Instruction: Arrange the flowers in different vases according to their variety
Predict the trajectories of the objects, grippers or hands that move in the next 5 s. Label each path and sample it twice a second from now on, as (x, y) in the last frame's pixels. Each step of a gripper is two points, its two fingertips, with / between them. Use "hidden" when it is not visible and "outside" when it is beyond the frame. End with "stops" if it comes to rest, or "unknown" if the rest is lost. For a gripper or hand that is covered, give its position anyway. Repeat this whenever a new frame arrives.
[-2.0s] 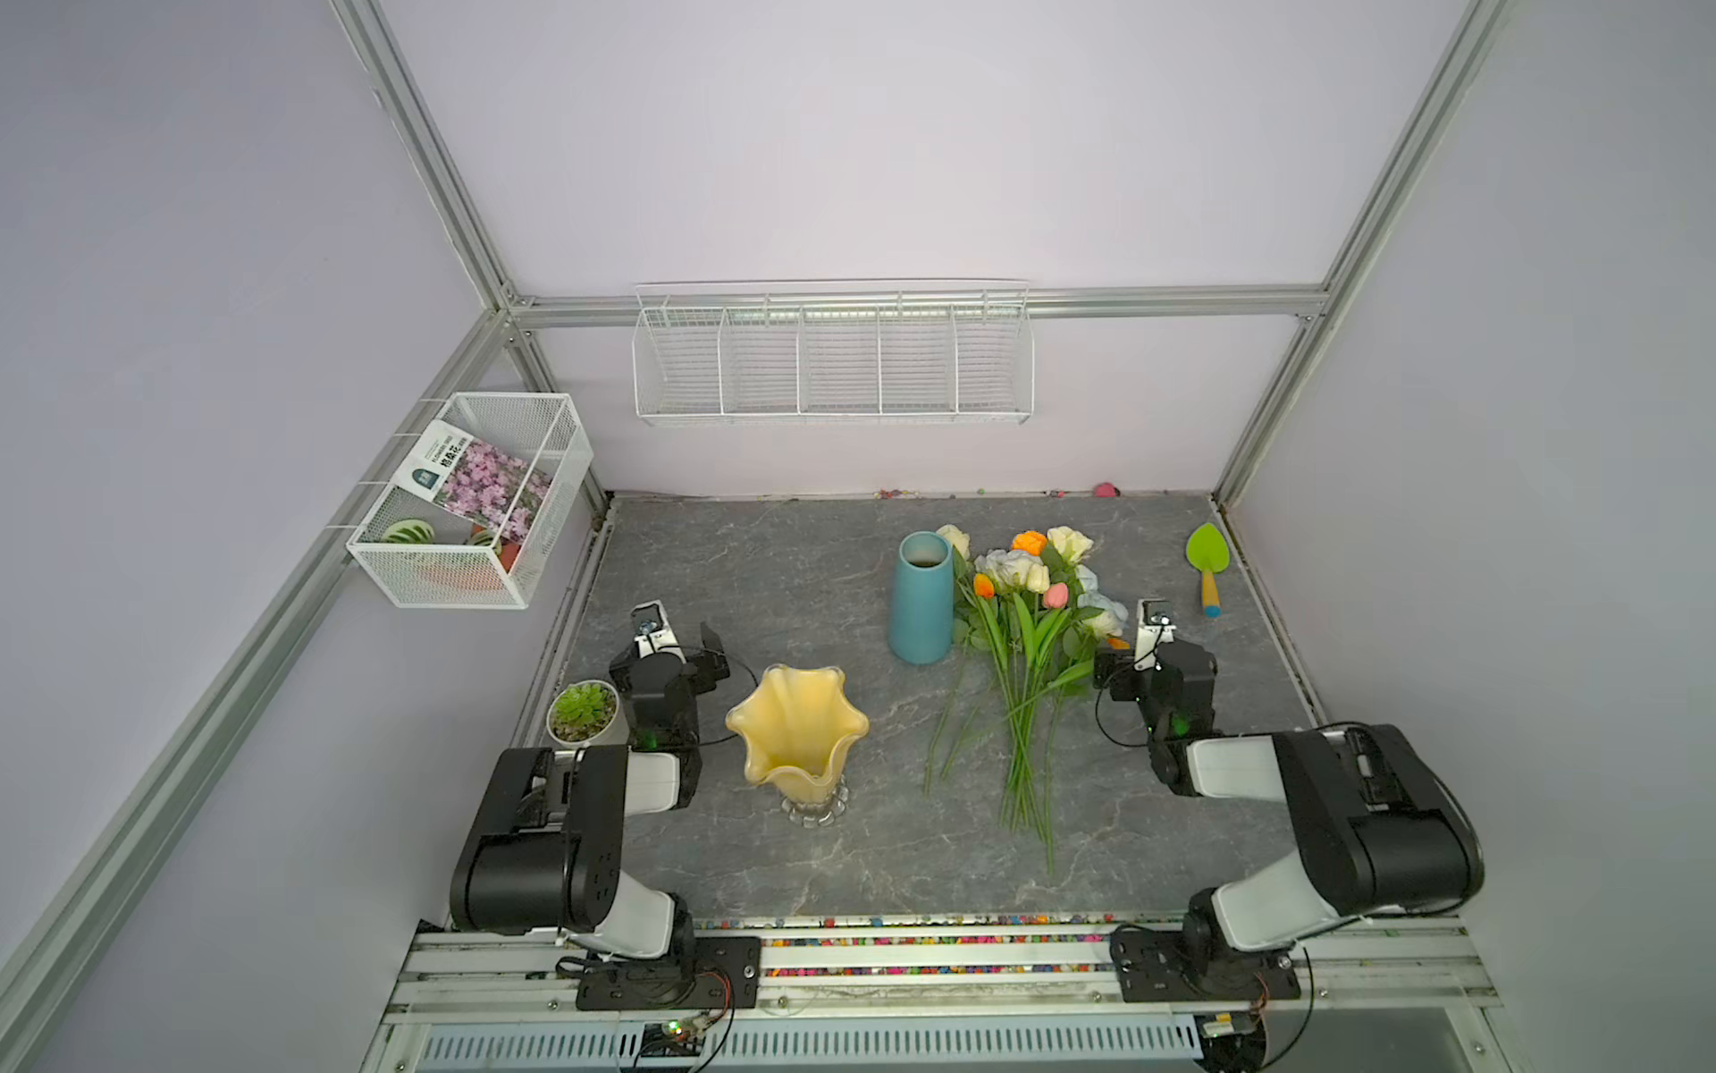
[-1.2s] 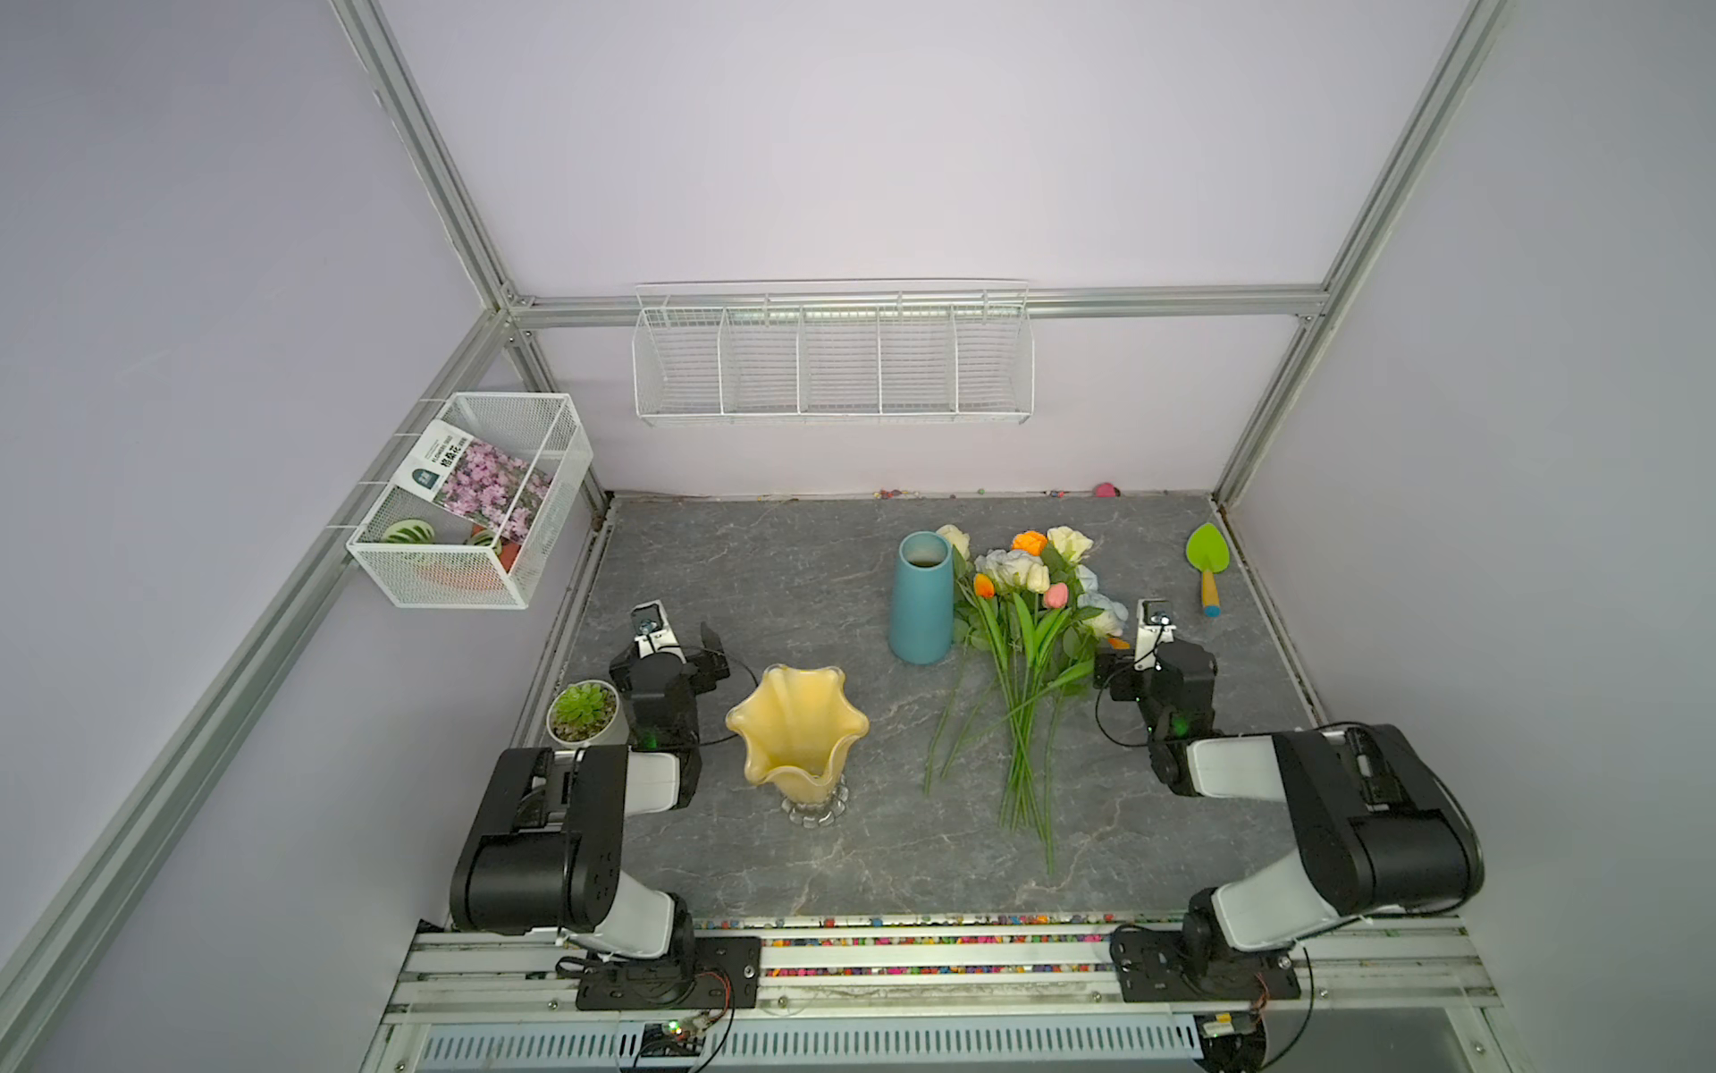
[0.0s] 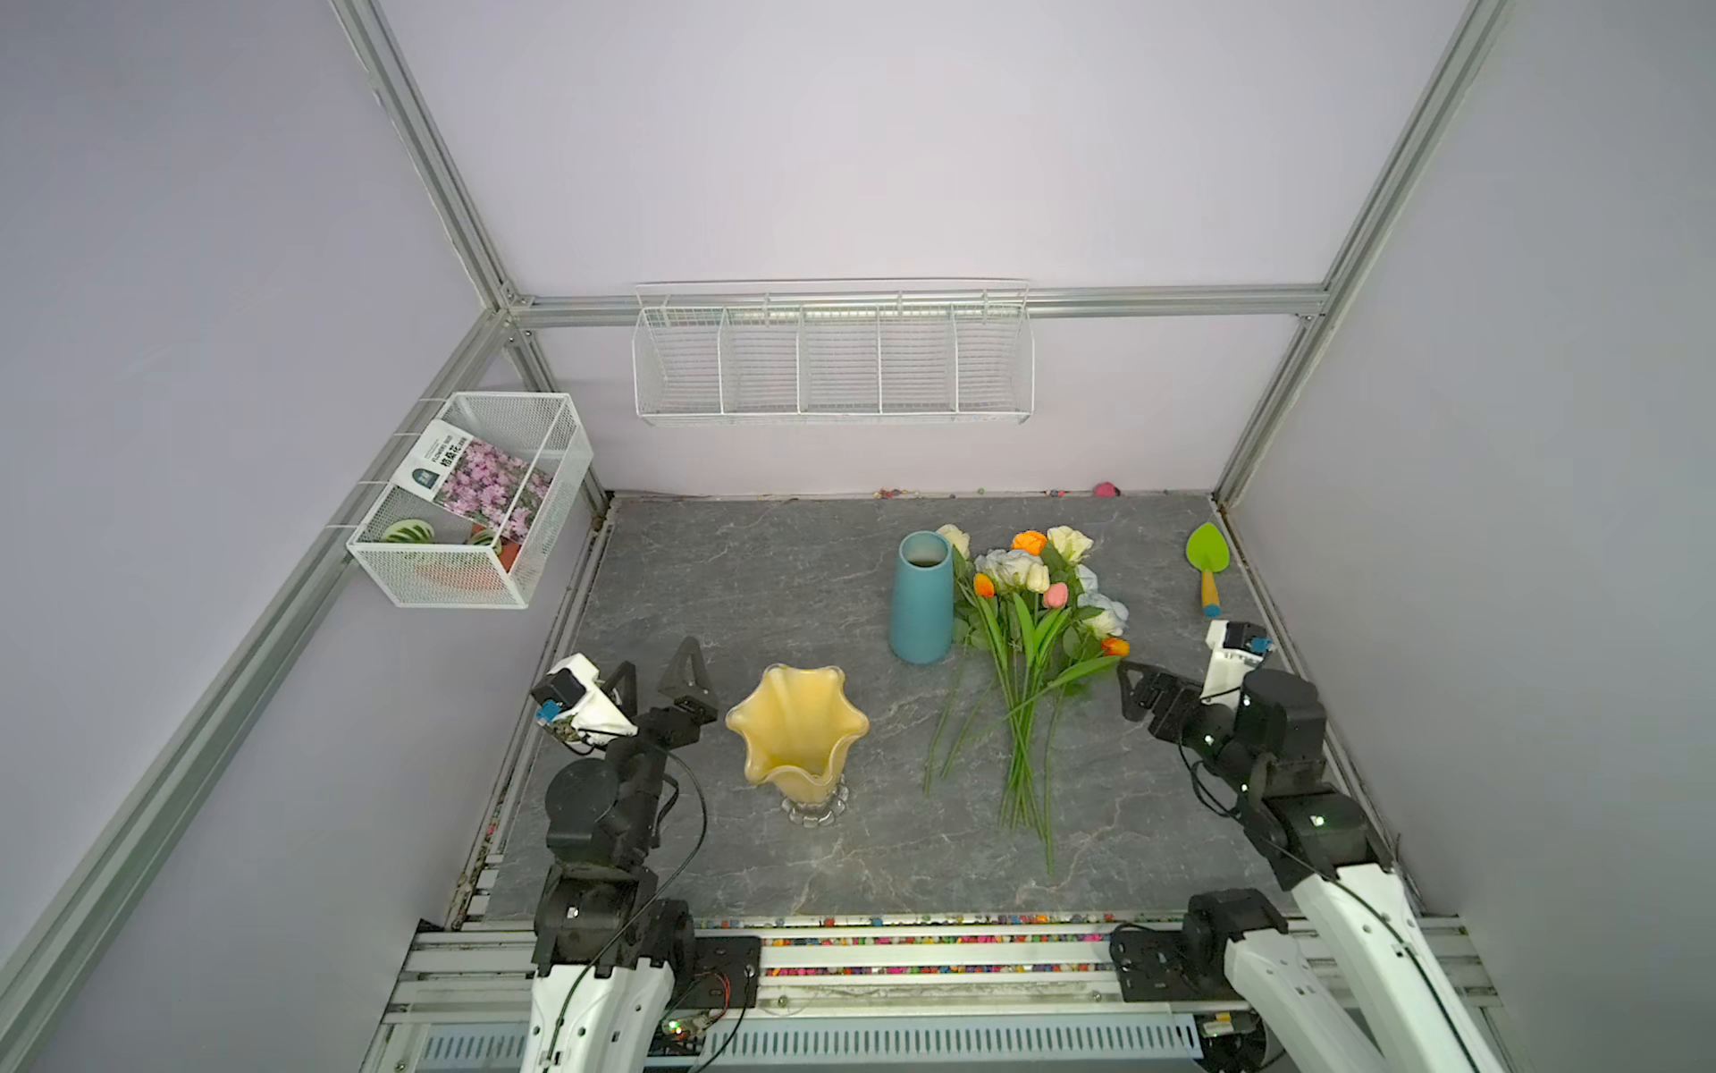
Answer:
orange tulip: (1070, 684) (1070, 684) (1070, 684) (1067, 684) (1067, 681) (1083, 653) (1089, 578) (1034, 437) (935, 439) (931, 543) (933, 538)
robot's left gripper: (629, 664)/(692, 641) (625, 710)/(678, 668) (641, 736)/(691, 684) (649, 732)/(698, 680) (670, 699)/(710, 647) stops
robot's right gripper: (1120, 664)/(1176, 685) (1071, 685)/(1097, 709) (1033, 666)/(1051, 688) (1031, 674)/(1044, 690) (1036, 673)/(1045, 684) (1051, 671)/(1053, 673) (1069, 611)/(1071, 612) (1010, 442)/(1013, 442) (919, 456)/(921, 455) (922, 503)/(958, 495) (1010, 606)/(1037, 610)

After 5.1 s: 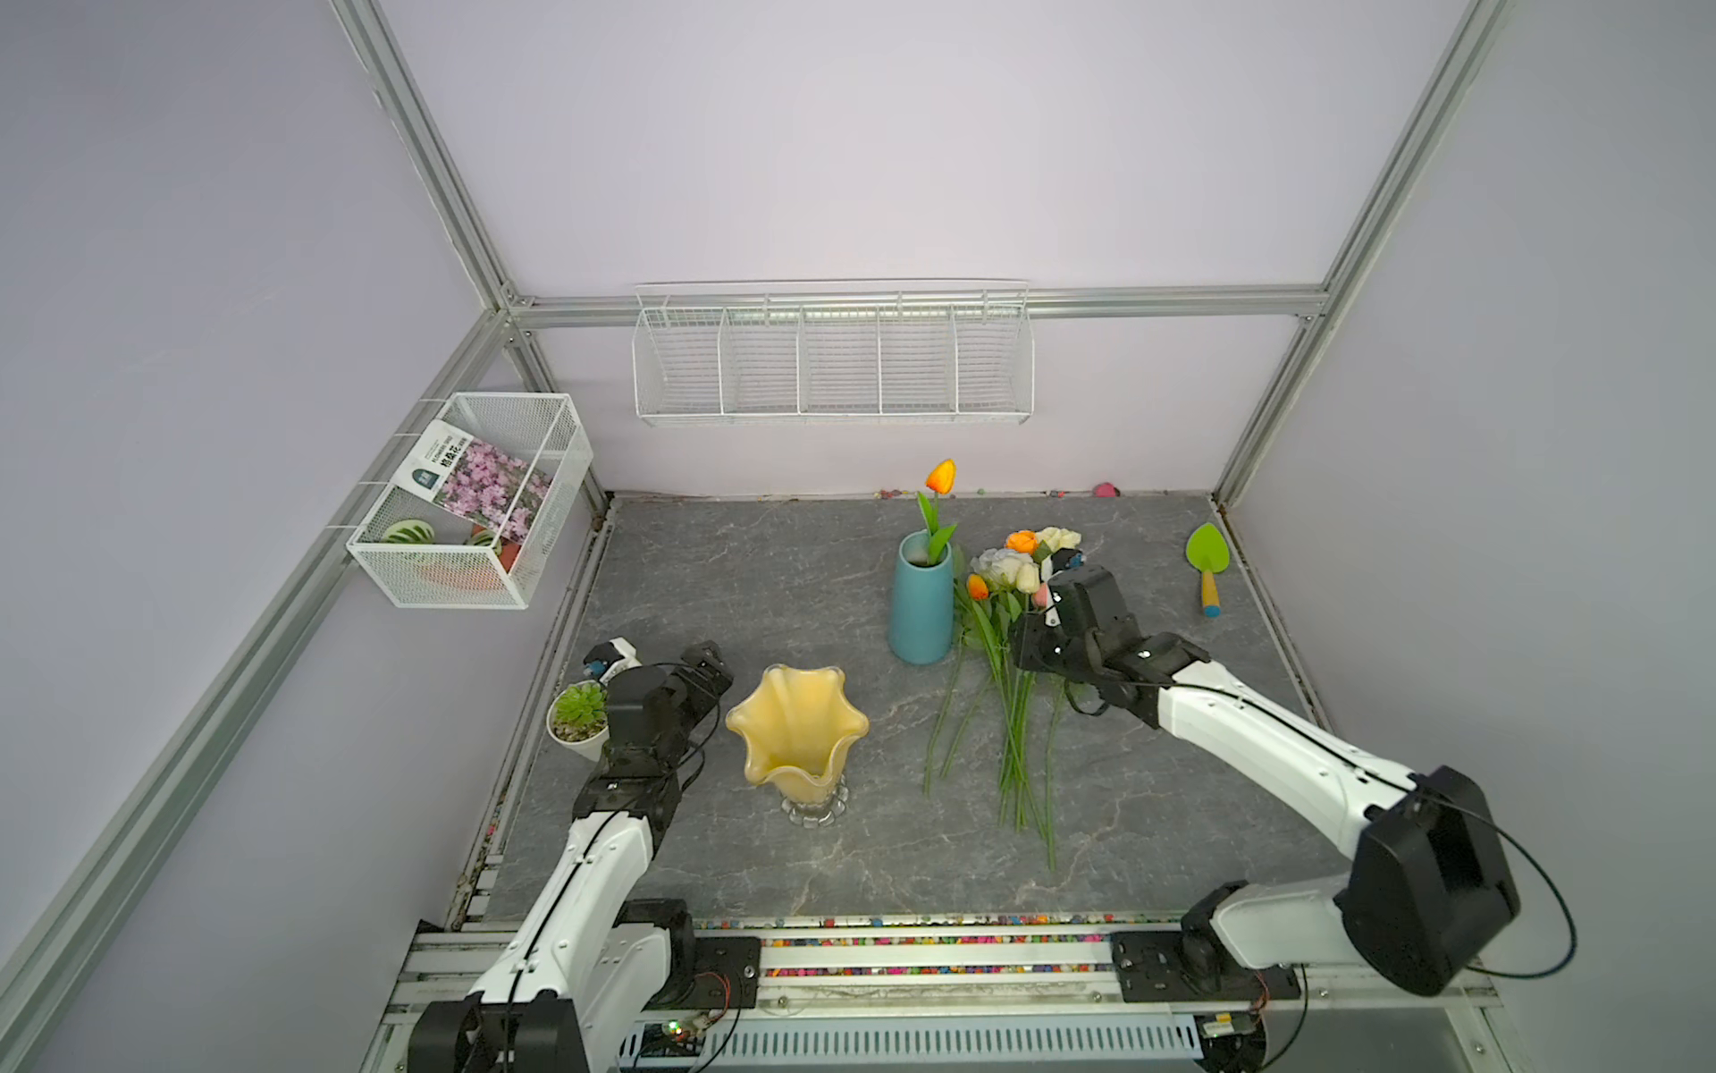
white tulip: (1019, 649) (1019, 649) (1022, 646) (1038, 601) (1049, 556) (1036, 590) (1024, 625) (1018, 638) (1016, 638) (1020, 633) (1021, 593)
white rose: (1013, 644) (1013, 644) (1017, 641) (1033, 592) (1047, 542) (1038, 583) (1028, 625) (1024, 641) stops
robot's right gripper: (1007, 628)/(1033, 632) (1001, 674)/(1020, 680) (1004, 680)/(1011, 682) (1026, 636)/(1028, 637) (1016, 544)/(1018, 544) (1026, 646)/(1028, 646) (1026, 647)/(1033, 650) (1025, 652)/(1033, 656) (1017, 663)/(1029, 668) (1013, 675)/(1018, 677) (1018, 653)/(1020, 653)

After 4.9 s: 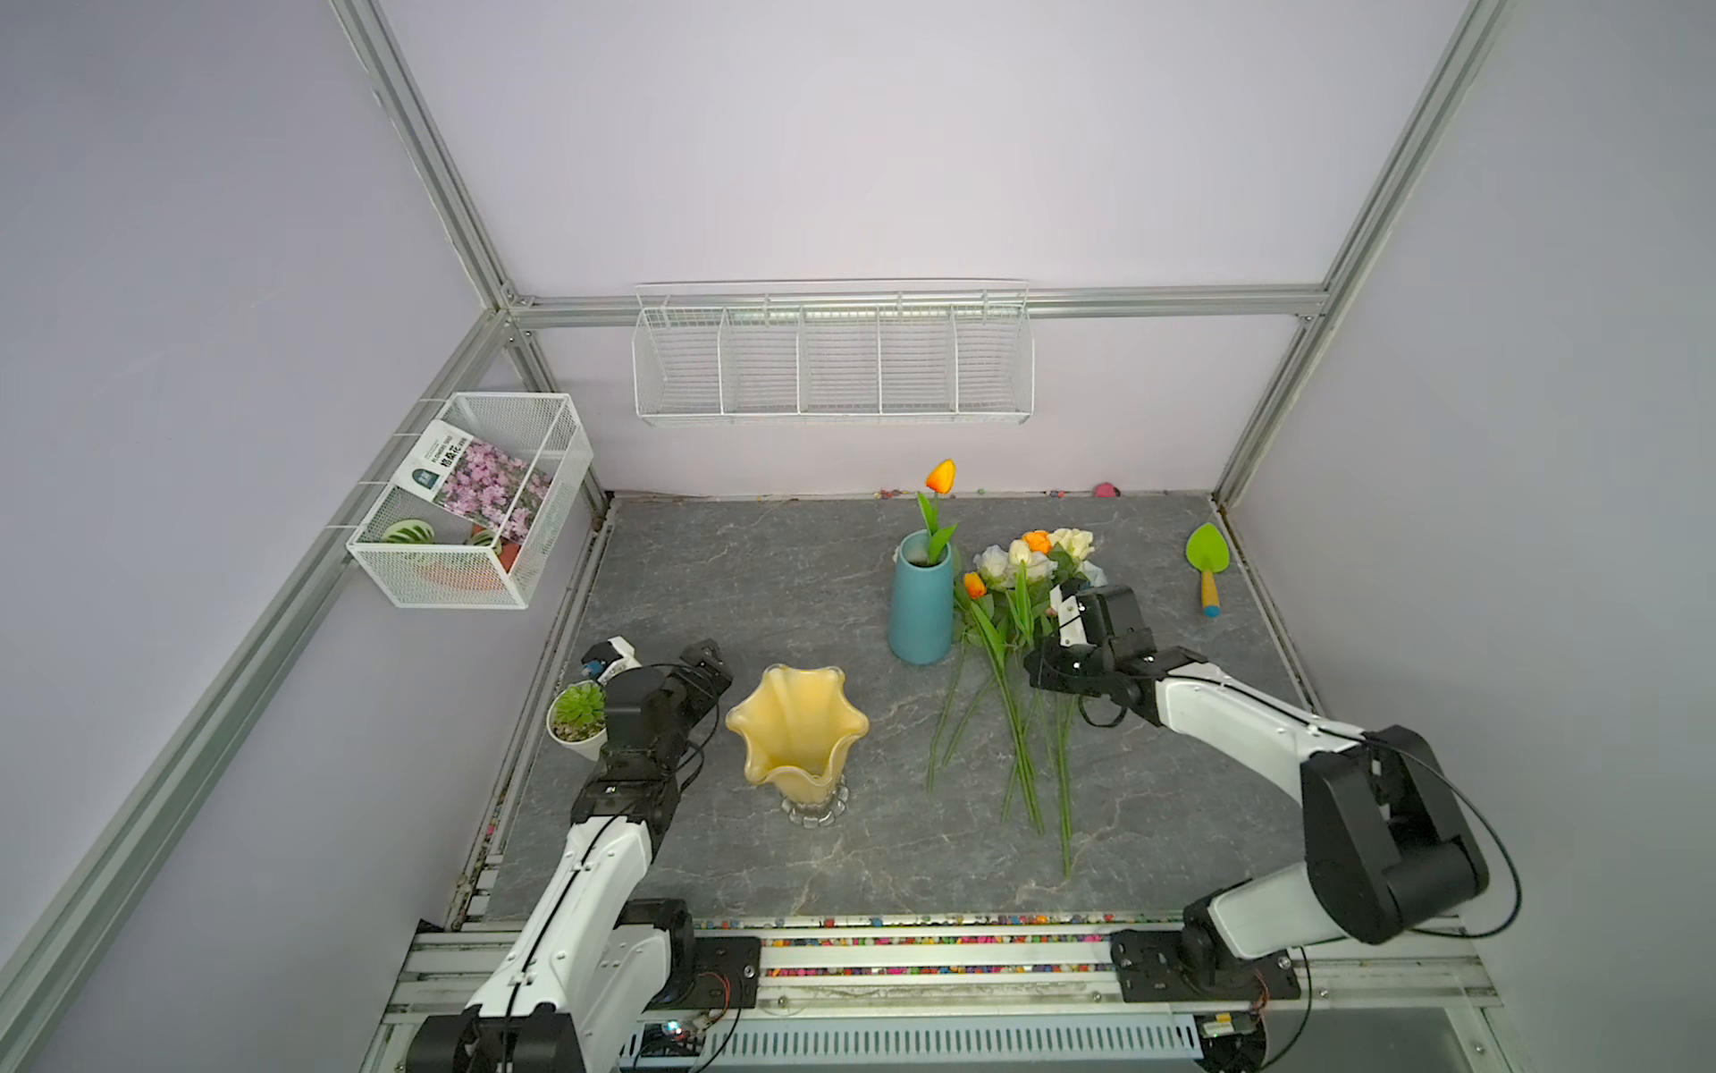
white tulip: (1024, 625) (1005, 464) (909, 392) (911, 442) (913, 493) (914, 534) stops
yellow ruffled vase: (799, 738) (799, 738) (799, 738) (799, 738) (799, 738) (799, 738) (798, 737) (791, 732) (764, 671) (761, 628) (761, 628)
robot's left gripper: (668, 690)/(713, 644) (668, 690)/(713, 644) (668, 689)/(712, 643) (668, 689)/(712, 644) (659, 703)/(702, 653) (656, 781)/(688, 717) (703, 830)/(729, 777) (715, 804)/(740, 754) (703, 788)/(730, 739) (718, 759)/(756, 713) (782, 758)/(821, 730)
robot's right gripper: (1023, 661)/(1024, 661) (994, 519)/(996, 519) (910, 438)/(912, 438) (907, 487)/(911, 486) (921, 486)/(953, 477) (915, 676)/(942, 657) (845, 826)/(867, 788) (793, 800)/(829, 761) (773, 729)/(812, 700) (789, 691)/(829, 667) (880, 683)/(922, 664)

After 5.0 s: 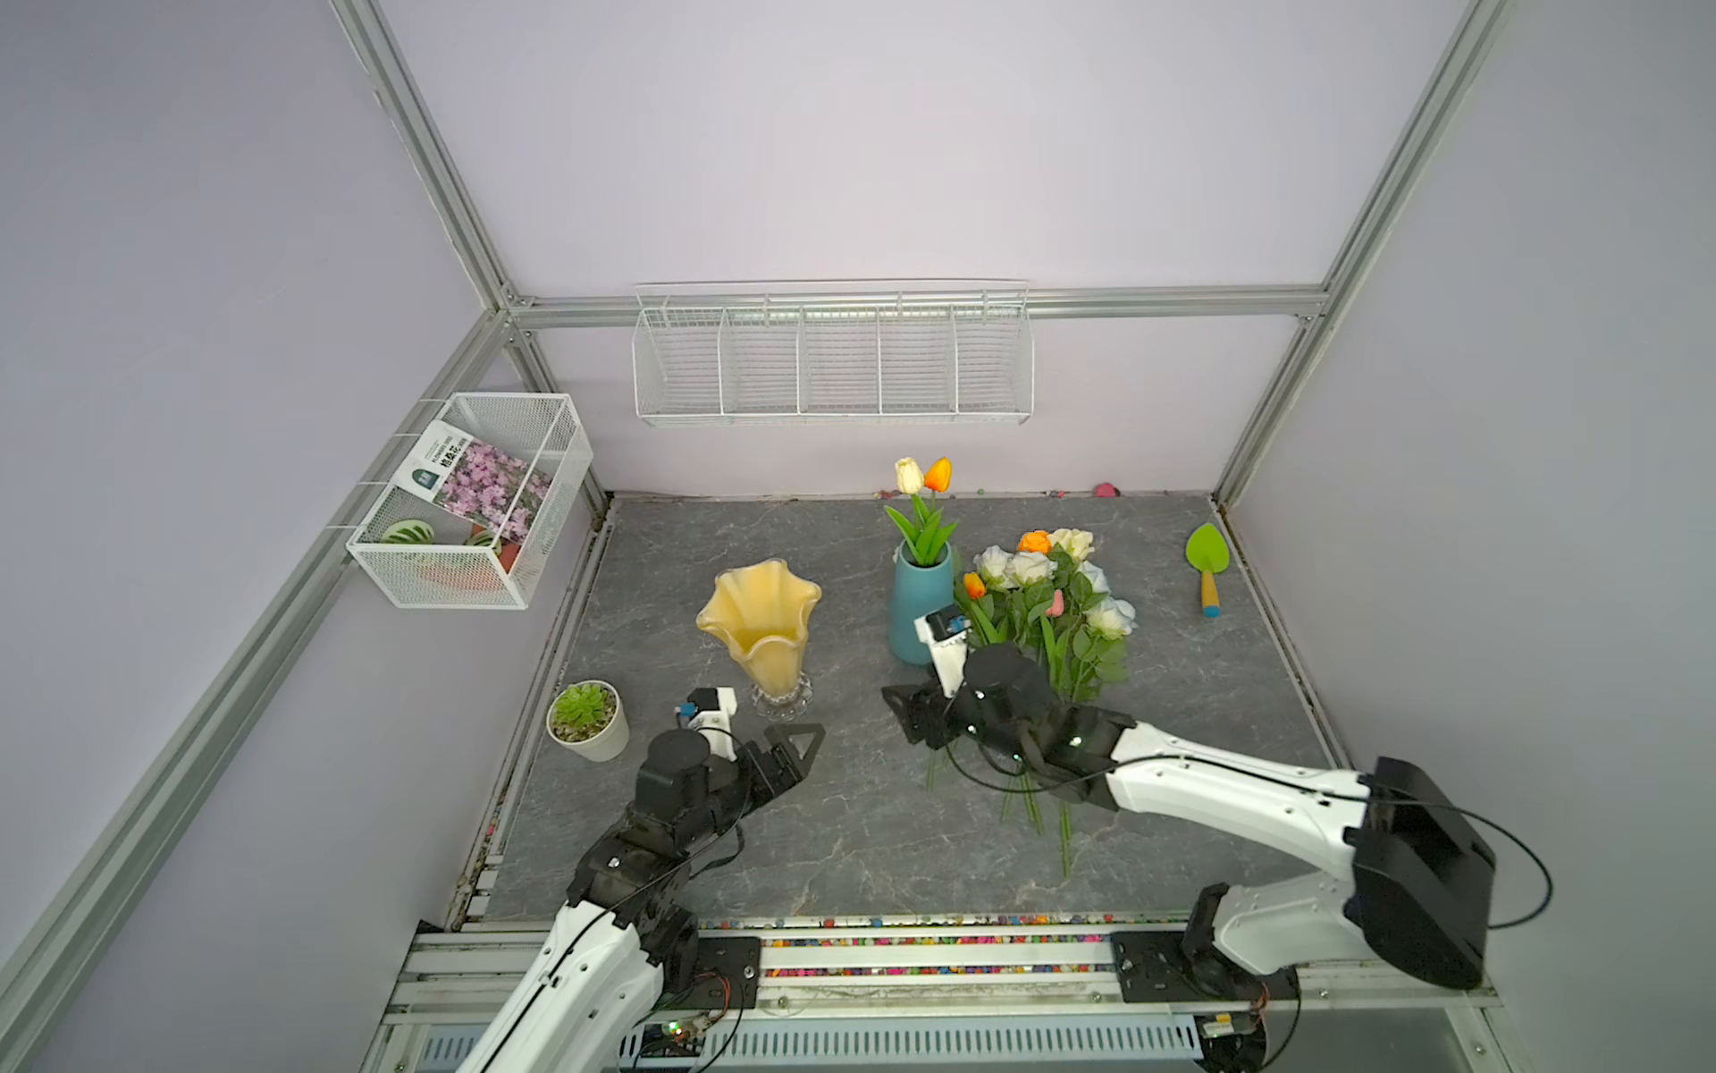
cream rose: (1062, 641) (1062, 641) (1062, 641) (1062, 638) (1070, 576) (1024, 424) (840, 307) (744, 378) (664, 521) (590, 571) (574, 580)
robot's left gripper: (782, 758)/(821, 730) (833, 754)/(876, 736) (822, 754)/(867, 734) (811, 748)/(860, 728) (806, 743)/(856, 724) (789, 736)/(836, 718) (770, 744)/(813, 725) (764, 751)/(807, 731) (761, 752)/(806, 732) (794, 740)/(847, 727) (902, 729)/(949, 728)
robot's right gripper: (880, 683)/(922, 664) (1034, 660)/(1067, 664) (1045, 675)/(1066, 680) (1043, 683)/(1053, 686) (1061, 659)/(1063, 659) (1018, 577)/(1019, 576) (814, 444)/(816, 443) (742, 491)/(744, 490) (730, 590)/(754, 571) (851, 589)/(888, 569) (1078, 649)/(1112, 658)

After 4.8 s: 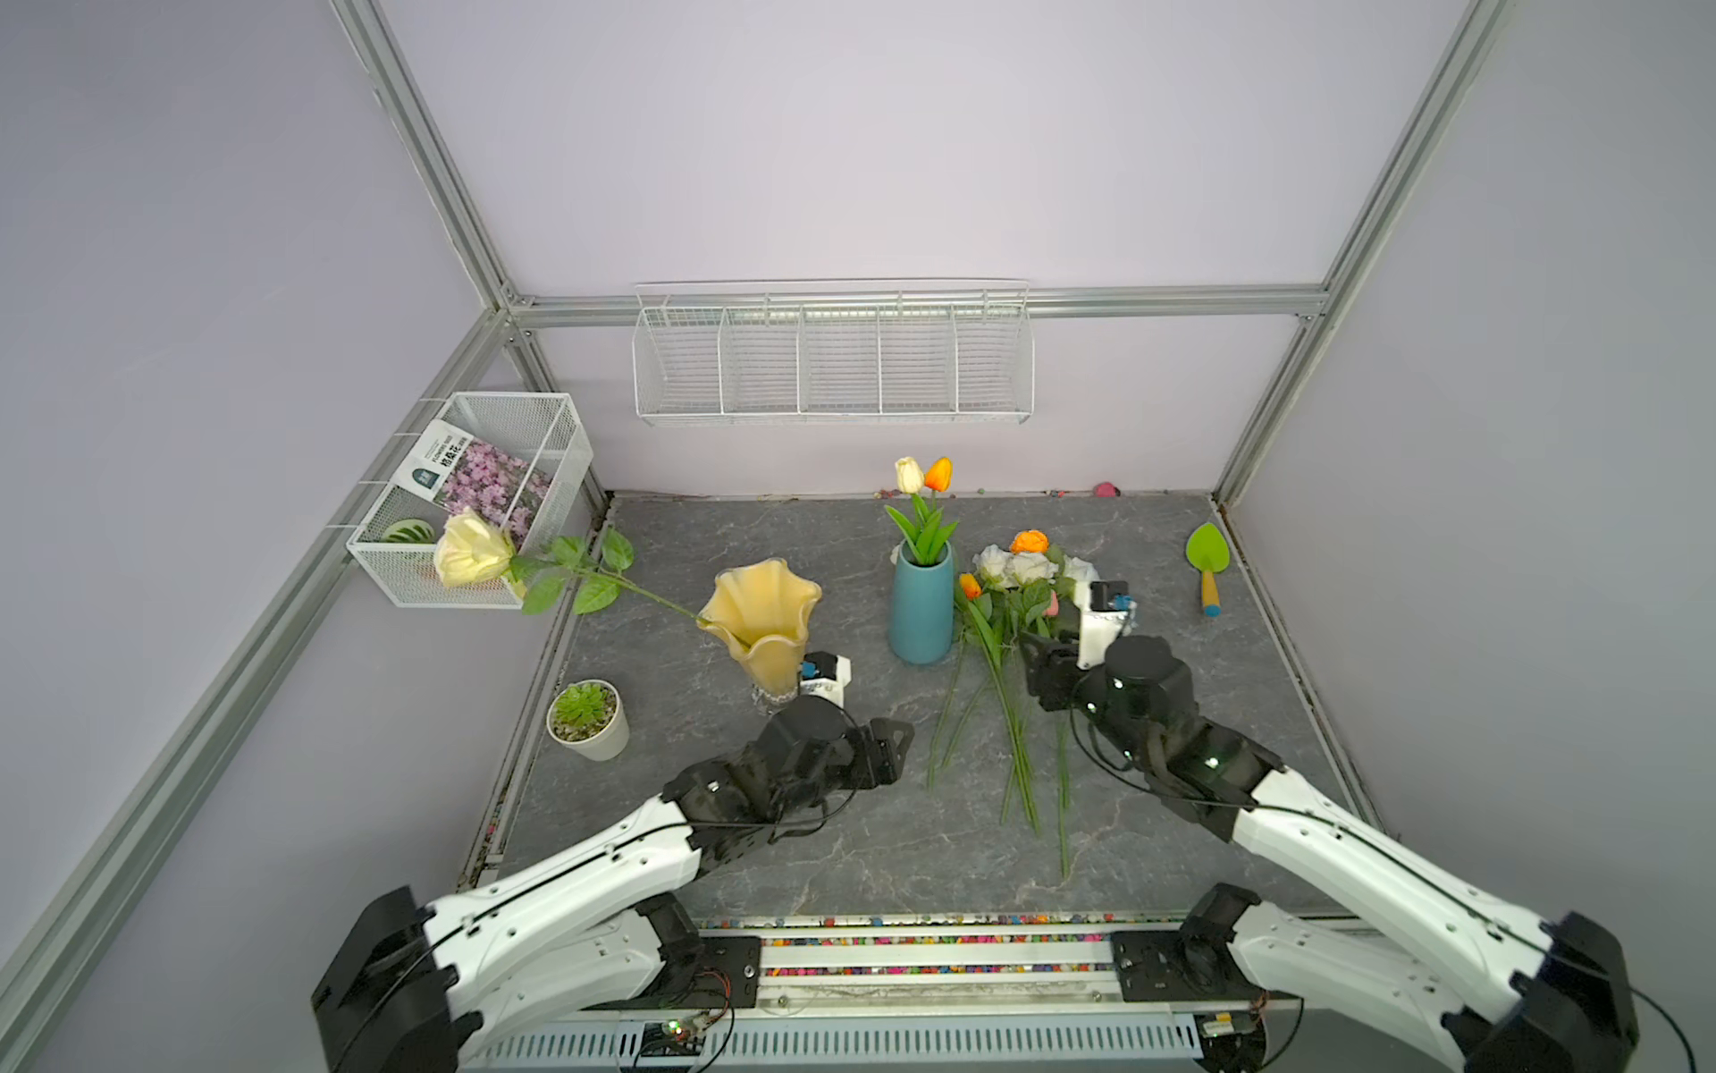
pink tulip: (1054, 671) (1054, 671) (1054, 671) (1052, 671) (1064, 646) (1069, 539) (989, 401) (939, 418) (931, 478) (935, 530) (936, 547)
robot's left gripper: (860, 734)/(911, 731) (1013, 707)/(1055, 708) (1052, 701)/(1084, 703) (1058, 710)/(1061, 710) (1051, 699)/(1056, 699) (1066, 635)/(1071, 636) (959, 454)/(965, 456) (932, 474)/(937, 475) (897, 503)/(946, 518) (883, 499)/(947, 525) (848, 646)/(908, 663)
robot's right gripper: (1018, 632)/(1055, 632) (1136, 674)/(1167, 691) (1177, 684)/(1206, 704) (1177, 686)/(1205, 705) (1174, 688)/(1202, 707) (1173, 691)/(1202, 710) (1167, 691)/(1195, 710) (1161, 693)/(1189, 711) (1156, 691)/(1183, 709) (1129, 698)/(1156, 714) (1082, 689)/(1107, 703)

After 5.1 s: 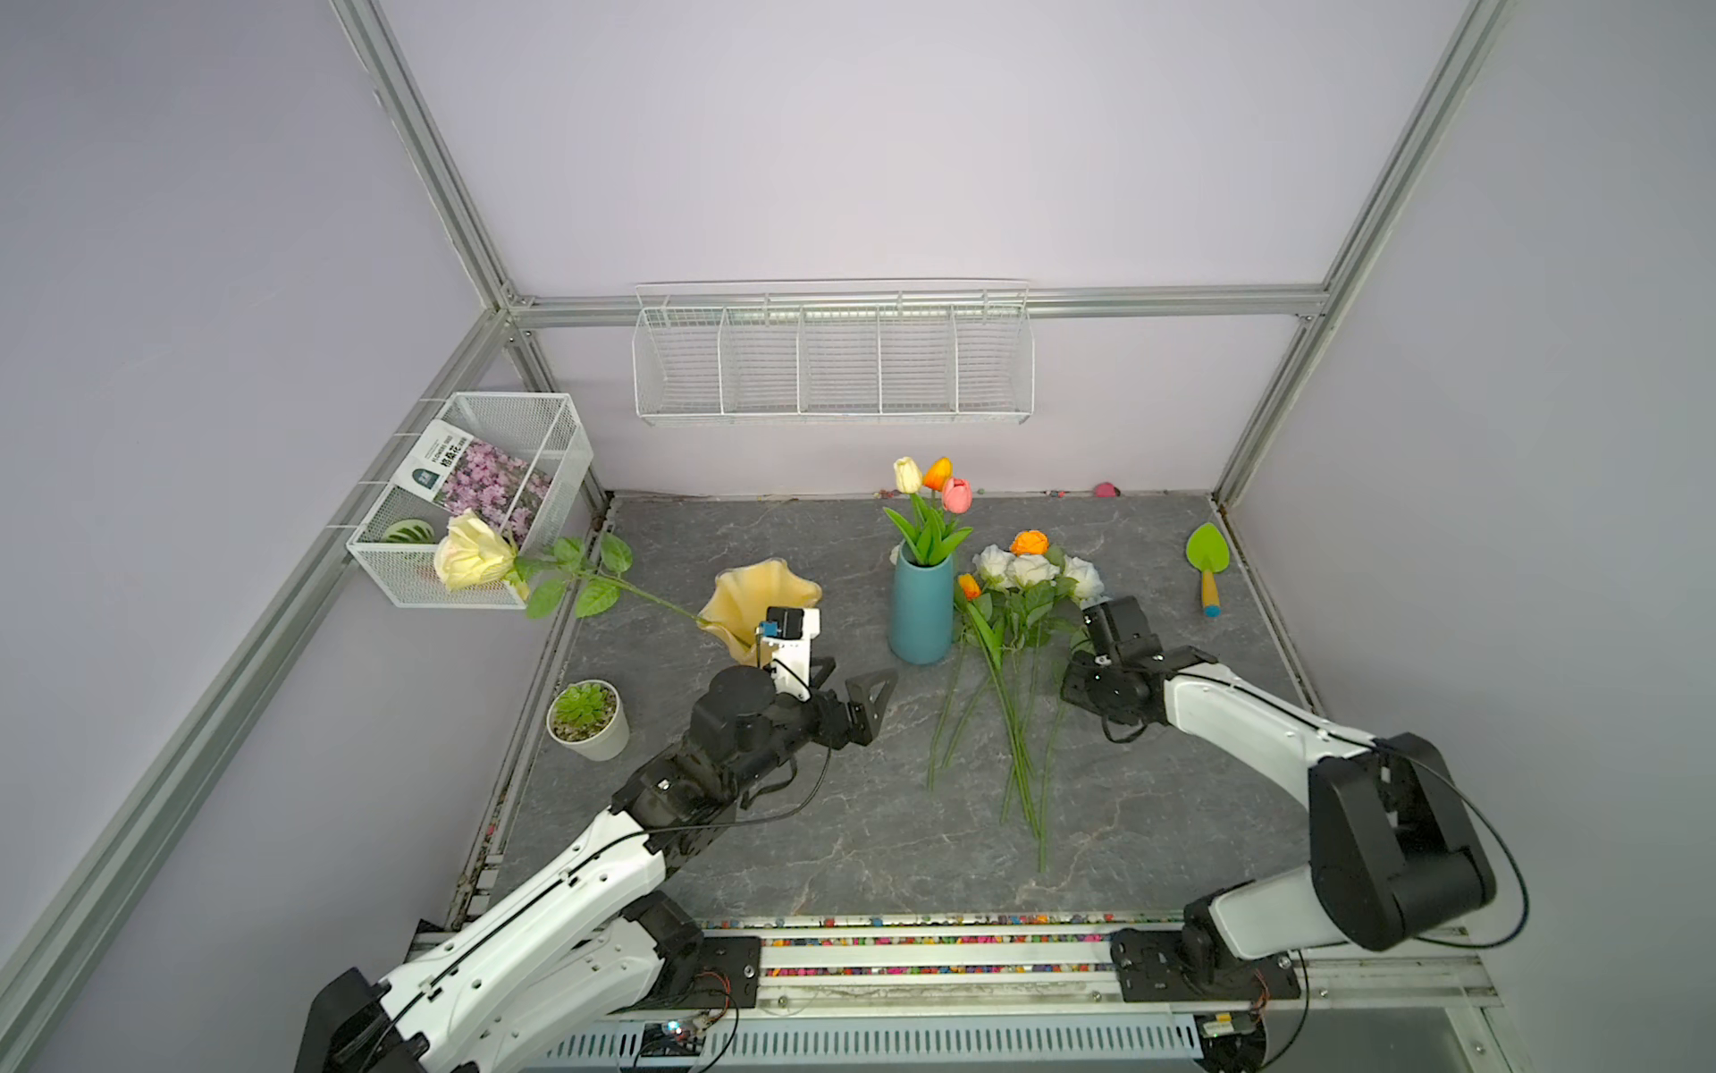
pale blue rose: (1078, 684) (1078, 684) (1078, 684) (1078, 673) (1083, 552) (933, 394) (790, 357) (744, 464) (747, 539) (697, 542) (643, 558)
robot's left gripper: (833, 661)/(894, 675) (802, 697)/(865, 698) (801, 697)/(863, 696) (791, 688)/(848, 685) (778, 715)/(833, 708) (773, 715)/(827, 708) (761, 725)/(814, 717) (751, 735)/(804, 722) (740, 734)/(794, 720) (770, 715)/(829, 707) (837, 729)/(892, 729)
robot's right gripper: (1066, 684)/(1091, 697) (1044, 694)/(1061, 701) (1054, 713)/(1070, 720) (1059, 713)/(1060, 713) (1064, 598)/(1064, 598) (912, 460)/(912, 460) (764, 410)/(764, 409) (728, 492)/(728, 492) (724, 580)/(740, 564) (809, 575)/(840, 551) (992, 648)/(1016, 650)

